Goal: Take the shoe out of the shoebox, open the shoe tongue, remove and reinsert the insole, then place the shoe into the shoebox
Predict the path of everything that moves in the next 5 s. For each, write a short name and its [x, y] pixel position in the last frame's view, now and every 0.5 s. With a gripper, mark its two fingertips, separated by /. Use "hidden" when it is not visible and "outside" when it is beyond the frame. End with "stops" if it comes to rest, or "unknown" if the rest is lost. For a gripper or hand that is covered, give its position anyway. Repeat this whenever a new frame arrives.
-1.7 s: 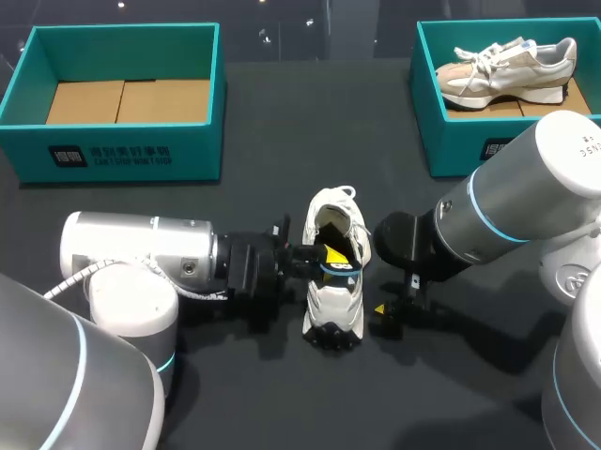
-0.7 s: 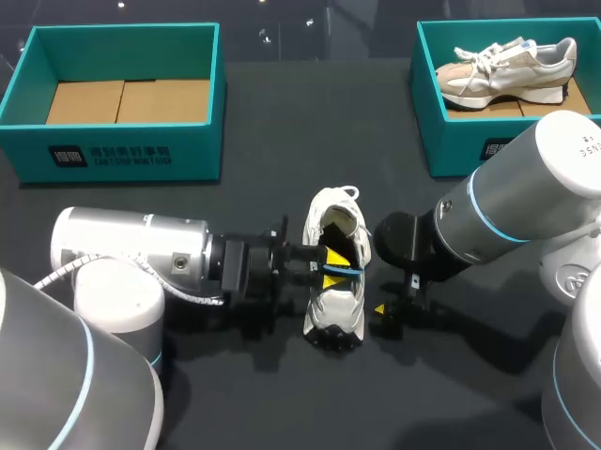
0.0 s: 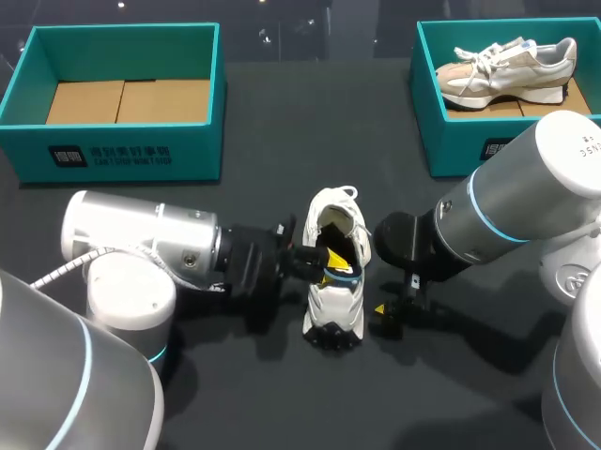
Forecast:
robot's left gripper: [347, 270]/[346, 273] [352, 260]/[350, 272] [344, 264]/[341, 278] [338, 277]/[336, 280] [341, 266]/[340, 269] [347, 264]/[343, 279] [342, 282]/[340, 287] [342, 271]/[341, 274] [348, 262]/[343, 275] [347, 272]/[340, 288] [343, 280]/[341, 283]

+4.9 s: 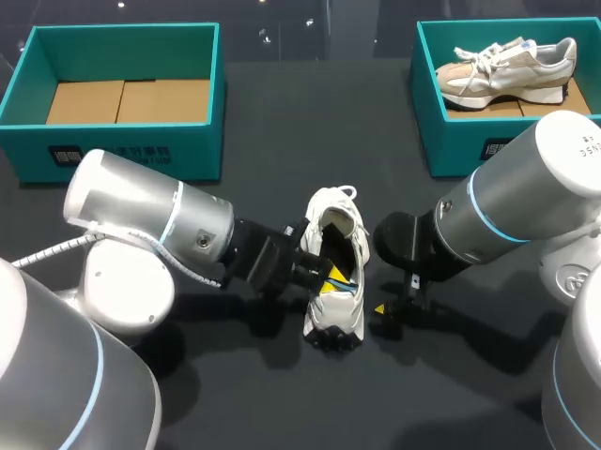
robot's left gripper: [344, 284]/[342, 287] [345, 271]/[343, 274] [350, 266]/[342, 284] [346, 270]/[337, 290] [340, 270]/[329, 289] [322, 261]/[309, 279] [300, 244]/[286, 261] [278, 231]/[268, 238] [271, 225]/[270, 225] [286, 232]/[286, 232] [315, 235]/[314, 235]
robot's right gripper: [381, 312]/[386, 265] [381, 312]/[386, 265] [381, 312]/[386, 265] [381, 312]/[386, 265] [384, 310]/[389, 263] [408, 308]/[412, 260] [433, 300]/[434, 253] [436, 300]/[437, 253] [436, 300]/[437, 253] [467, 295]/[464, 250] [489, 294]/[486, 248]

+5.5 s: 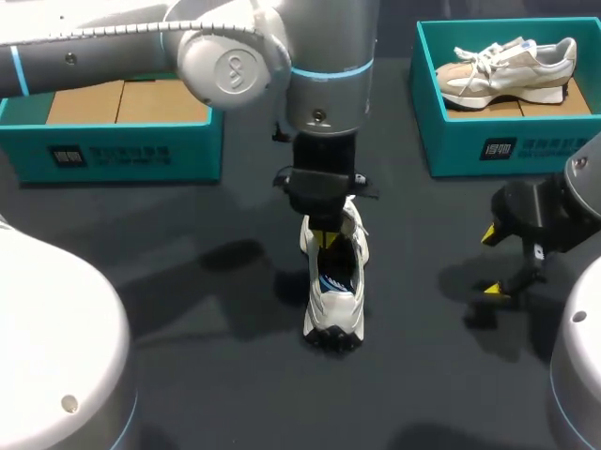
robot's left gripper: [325, 244]/[325, 244] [329, 260]/[329, 260] [322, 269]/[322, 269] [319, 281]/[319, 281] [314, 292]/[313, 292] [325, 302]/[325, 302] [327, 287]/[327, 287] [316, 294]/[316, 294] [330, 294]/[330, 294] [335, 294]/[335, 294] [323, 291]/[323, 291]
robot's right gripper: [490, 294]/[487, 249] [497, 299]/[492, 254] [502, 304]/[496, 260] stops

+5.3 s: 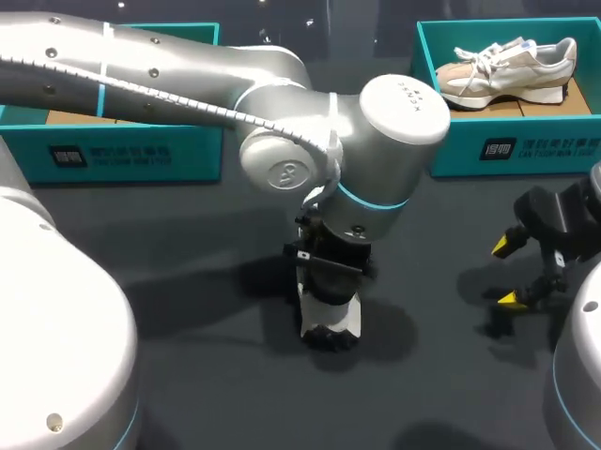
white and navy sneaker: [329, 267] [331, 268] [339, 271] [344, 274] stops
robot's left gripper: [312, 298]/[312, 298] [327, 300]/[327, 300] [334, 309]/[334, 309] [328, 322]/[328, 322] [340, 306]/[340, 306] [342, 286]/[342, 286] [348, 272]/[348, 272] [353, 268]/[339, 265] [357, 270]/[330, 262] [363, 266]/[327, 254] [371, 261]/[326, 245]

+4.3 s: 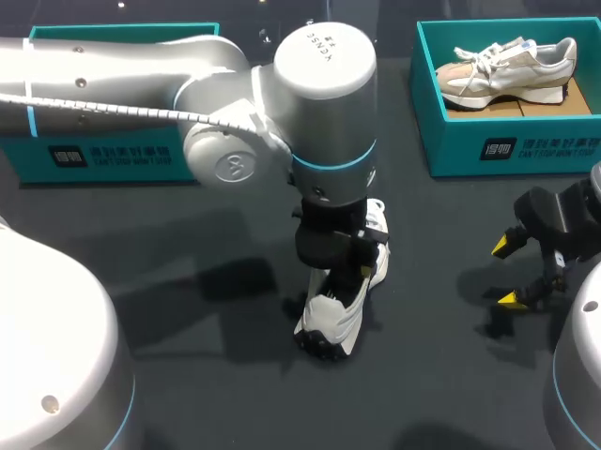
robot's left gripper: [362, 268]/[325, 257] [369, 264]/[323, 249] [372, 252]/[334, 239] [373, 227]/[350, 220] [368, 212]/[354, 208] [356, 236]/[344, 232] [341, 260]/[331, 257] [341, 258]/[330, 254] [354, 261]/[336, 256] [345, 258]/[288, 261] [347, 257]/[288, 263]

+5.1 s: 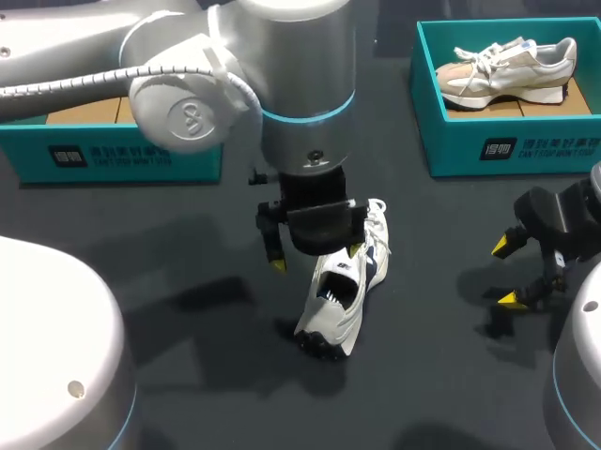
white and navy sneaker: [346, 275] [346, 275] [346, 275] [346, 275] [346, 275] [346, 275] [346, 275] [345, 274] [337, 262] [319, 228] [296, 173]
robot's left gripper: [346, 255]/[288, 266] [327, 257]/[280, 291] [331, 269]/[296, 311] [338, 288]/[308, 329] [336, 306]/[310, 346] [331, 319]/[307, 354] [325, 330]/[309, 355] [317, 342]/[313, 349] [316, 339]/[312, 345] [297, 311]/[294, 318] [277, 239]/[274, 245]

